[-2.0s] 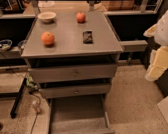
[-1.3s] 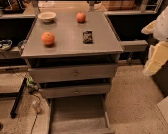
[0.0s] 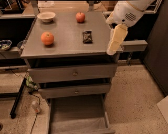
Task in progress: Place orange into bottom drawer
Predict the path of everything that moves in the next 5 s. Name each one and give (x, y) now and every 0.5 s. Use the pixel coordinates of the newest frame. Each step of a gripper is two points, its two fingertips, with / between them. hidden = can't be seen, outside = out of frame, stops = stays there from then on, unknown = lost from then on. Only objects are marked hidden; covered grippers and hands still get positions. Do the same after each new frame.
gripper: (110, 53)/(107, 22) (105, 50)/(103, 21) (100, 46)/(99, 20) (91, 40)/(91, 18) (86, 40)/(87, 19) (82, 41)/(83, 22) (74, 43)/(74, 25) (73, 43)/(73, 25) (69, 43)/(71, 25) (65, 41)/(66, 24) (62, 41)/(65, 24)

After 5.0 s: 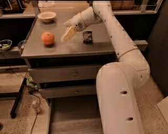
gripper: (62, 41)/(65, 24) (61, 42)/(63, 26) (57, 43)/(60, 27) (53, 44)/(55, 28) (49, 44)/(50, 29) (45, 45)/(45, 28) (41, 44)/(40, 25) (41, 45)/(40, 27) (41, 46)/(39, 28) (40, 46)/(39, 30) (38, 45)/(38, 31)

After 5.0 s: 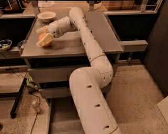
orange: (45, 40) (44, 40) (44, 40) (44, 40) (44, 40) (43, 34) (41, 28) (45, 22) (52, 14) (56, 9) (56, 12)
gripper: (38, 45)/(38, 31) (37, 43)/(37, 33) (37, 42)/(36, 35) (37, 42)/(36, 35) (37, 42)/(36, 35) (35, 35)/(34, 28) (33, 28)/(33, 21) (36, 21)/(36, 15) (42, 12)/(43, 6) (46, 7)/(48, 1) (46, 10)/(49, 2)

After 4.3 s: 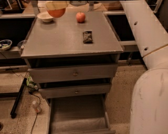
orange: (56, 9) (56, 11) (56, 13) (57, 17) (61, 28) (64, 39) (65, 44) (66, 50) (68, 58) (68, 60) (69, 67)
gripper: (46, 6)/(48, 0) (46, 9)/(49, 2) (46, 12)/(49, 3) (47, 15)/(50, 6) (50, 27)/(53, 17) (53, 38)/(56, 28) (55, 43)/(58, 34) (57, 49)/(60, 40) (59, 57)/(62, 48) (60, 65)/(64, 57) (60, 65)/(64, 57)

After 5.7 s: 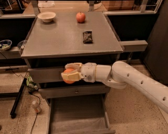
orange: (70, 76) (71, 81) (74, 88) (74, 91) (74, 94) (75, 98) (76, 102) (77, 102) (78, 103) (81, 105) (81, 106)
gripper: (62, 75)/(66, 67) (64, 80)/(67, 72) (68, 87)/(71, 79) (68, 90)/(71, 82) (68, 94)/(72, 86) (69, 97)/(73, 90) (70, 101)/(75, 94) (71, 101)/(76, 94) (72, 101)/(77, 95) (76, 103)/(80, 98) (76, 104)/(80, 98)

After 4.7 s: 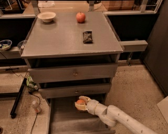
orange: (81, 105) (82, 106) (82, 106) (83, 105) (84, 105) (85, 106) (85, 107) (86, 112) (85, 113) (84, 115) (84, 116)
gripper: (76, 103)/(80, 98) (76, 104)/(81, 99) (77, 104)/(82, 99) (78, 103)/(82, 98) (79, 103)/(84, 99) (80, 104)/(85, 100) (81, 105)/(85, 101) (81, 109)/(86, 106) (81, 110)/(86, 106) (81, 111)/(85, 108) (81, 112)/(85, 109)

